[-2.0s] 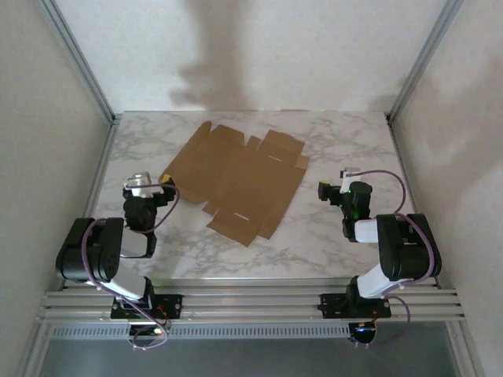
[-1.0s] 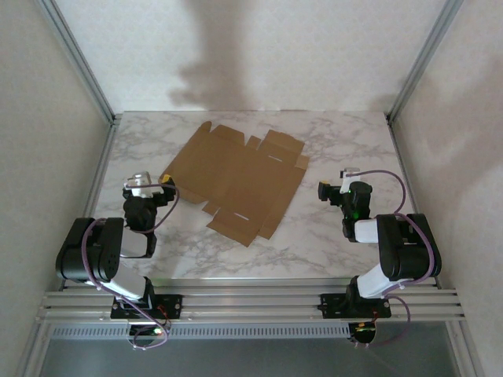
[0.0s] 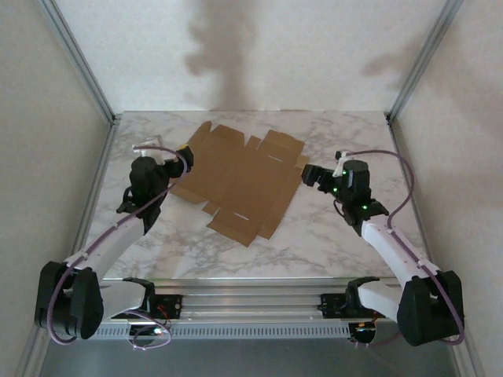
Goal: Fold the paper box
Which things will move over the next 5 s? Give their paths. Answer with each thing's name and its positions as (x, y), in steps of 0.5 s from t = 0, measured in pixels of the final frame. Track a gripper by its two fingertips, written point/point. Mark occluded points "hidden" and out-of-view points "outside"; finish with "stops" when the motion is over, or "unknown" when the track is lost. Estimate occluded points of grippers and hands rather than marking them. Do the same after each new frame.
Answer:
brown cardboard box: (237, 181) (237, 181) (238, 181) (241, 183) (244, 185) (246, 189) (247, 193) (248, 196) (247, 205) stops
robot's left gripper: (157, 151)/(184, 146) (190, 149)/(213, 144) (199, 163)/(221, 157) (202, 171)/(223, 165) (215, 201)/(235, 192) (246, 211)/(266, 205) (222, 191)/(242, 185) (223, 211)/(245, 205) (240, 233)/(262, 226) (214, 179)/(234, 171) (183, 170)/(202, 163)
robot's right gripper: (307, 168)/(331, 173) (258, 192)/(280, 200) (243, 204)/(265, 214) (249, 201)/(270, 213) (272, 180)/(293, 194) (268, 165)/(288, 177) (275, 194)/(295, 207) (281, 192)/(300, 207) (278, 175)/(296, 190) (280, 169)/(300, 177) (278, 171)/(298, 177)

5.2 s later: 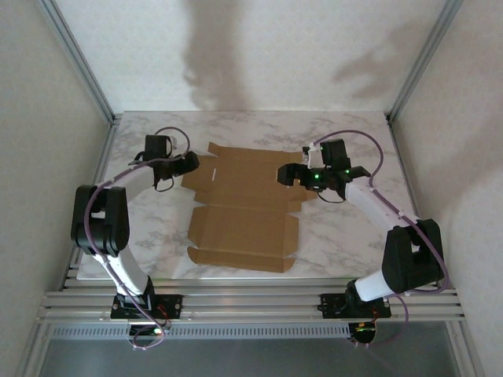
brown cardboard box: (247, 205) (247, 205) (247, 205) (249, 206) (253, 204) (256, 206) stops
robot's left gripper: (177, 169)/(195, 162) (175, 168)/(194, 162) (187, 165)/(196, 162) (195, 162)/(197, 161) (208, 145)/(209, 145) (216, 146)/(216, 146) (216, 148)/(217, 148) (217, 147)/(217, 147) (217, 144)/(217, 145) (217, 143)/(218, 144) (208, 145)/(217, 147)
robot's right gripper: (278, 177)/(298, 182) (279, 179)/(299, 183) (279, 180)/(299, 184) (279, 182)/(298, 186) (276, 157)/(293, 153) (278, 149)/(294, 143) (277, 152)/(291, 148) (275, 156)/(286, 153) (277, 158)/(282, 157) (277, 162)/(277, 162) (288, 163)/(288, 163)

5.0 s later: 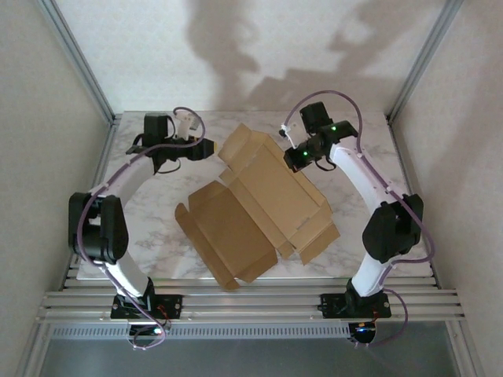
brown cardboard box: (254, 209) (256, 211) (256, 214) (258, 214) (260, 214) (261, 214) (262, 214) (262, 216) (259, 220) stops
robot's left gripper: (208, 144)/(217, 146) (220, 165)/(233, 167) (221, 176)/(237, 178) (228, 176)/(239, 178) (232, 179)/(241, 181) (238, 184)/(246, 186) (243, 189)/(251, 191) (250, 194)/(258, 196) (246, 192)/(255, 194) (223, 181)/(234, 183) (209, 161)/(221, 166)
robot's right gripper: (288, 163)/(288, 163) (287, 165)/(287, 165) (287, 167)/(287, 167) (288, 167)/(288, 167) (289, 167)/(289, 167) (290, 166)/(290, 166) (290, 166)/(290, 166) (289, 169)/(289, 169) (283, 172)/(283, 172) (279, 175)/(279, 175) (278, 176)/(278, 176)

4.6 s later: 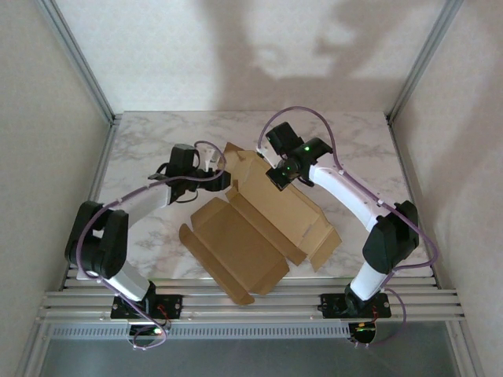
brown cardboard box: (258, 224) (258, 224) (258, 224) (257, 224) (256, 223) (259, 224) (267, 219) (272, 217) (275, 221) (276, 226) (274, 227)
robot's left gripper: (219, 176)/(231, 178) (208, 154)/(219, 160) (219, 154)/(226, 160) (223, 163)/(226, 167) (225, 163)/(227, 165) (227, 164)/(227, 164) (226, 164)/(226, 164) (230, 169)/(231, 169) (233, 172)/(233, 173) (238, 176)/(238, 176) (247, 179)/(247, 180)
robot's right gripper: (279, 175)/(279, 175) (278, 176)/(278, 176) (277, 175)/(277, 175) (276, 174)/(276, 174) (276, 172)/(276, 172) (274, 172)/(276, 170) (271, 169)/(283, 160) (274, 154)/(280, 151) (274, 148)/(274, 148) (270, 164)/(270, 164) (272, 165)/(272, 165)

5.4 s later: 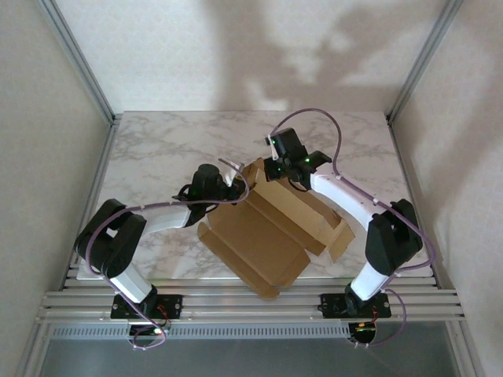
brown cardboard box: (272, 228) (271, 230) (268, 232) (266, 234) (265, 234) (263, 235) (261, 235) stops
robot's left gripper: (245, 180)/(246, 181) (246, 182)/(248, 183) (249, 187)/(251, 188) (252, 188)/(254, 190) (252, 187)/(254, 188) (252, 186)/(254, 187) (252, 186)/(253, 187) (251, 185)/(254, 187) (234, 171)/(243, 178) (222, 183)/(233, 187) (240, 183)/(249, 191)
robot's right gripper: (271, 166)/(271, 166) (270, 166)/(271, 166) (273, 159)/(278, 158) (268, 156)/(279, 156) (263, 158)/(276, 160) (261, 161)/(274, 163) (260, 162)/(274, 164) (260, 164)/(272, 164) (258, 164)/(269, 165) stops

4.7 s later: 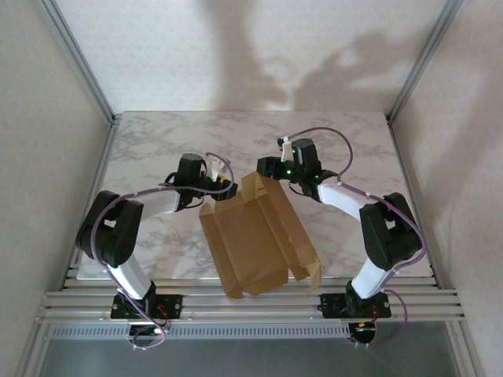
brown cardboard box: (258, 235) (258, 234) (259, 233) (260, 231) (261, 228) (257, 224) (253, 220) (249, 217) stops
robot's left gripper: (228, 181)/(238, 187) (244, 185)/(253, 194) (257, 182)/(265, 190) (264, 178)/(269, 182) (267, 177)/(270, 180) (256, 178)/(260, 181) (229, 180)/(234, 181) (196, 189)/(205, 188) (183, 196)/(207, 191) (222, 222)/(243, 222) (249, 226)/(268, 224)
robot's right gripper: (258, 165)/(269, 165) (256, 164)/(266, 165) (257, 164)/(265, 166) (261, 161)/(267, 163) (263, 159)/(268, 162) (266, 159)/(276, 165) (281, 150)/(297, 155) (290, 158)/(306, 163) (294, 182)/(310, 186) (287, 203)/(306, 210) (285, 198)/(303, 207)

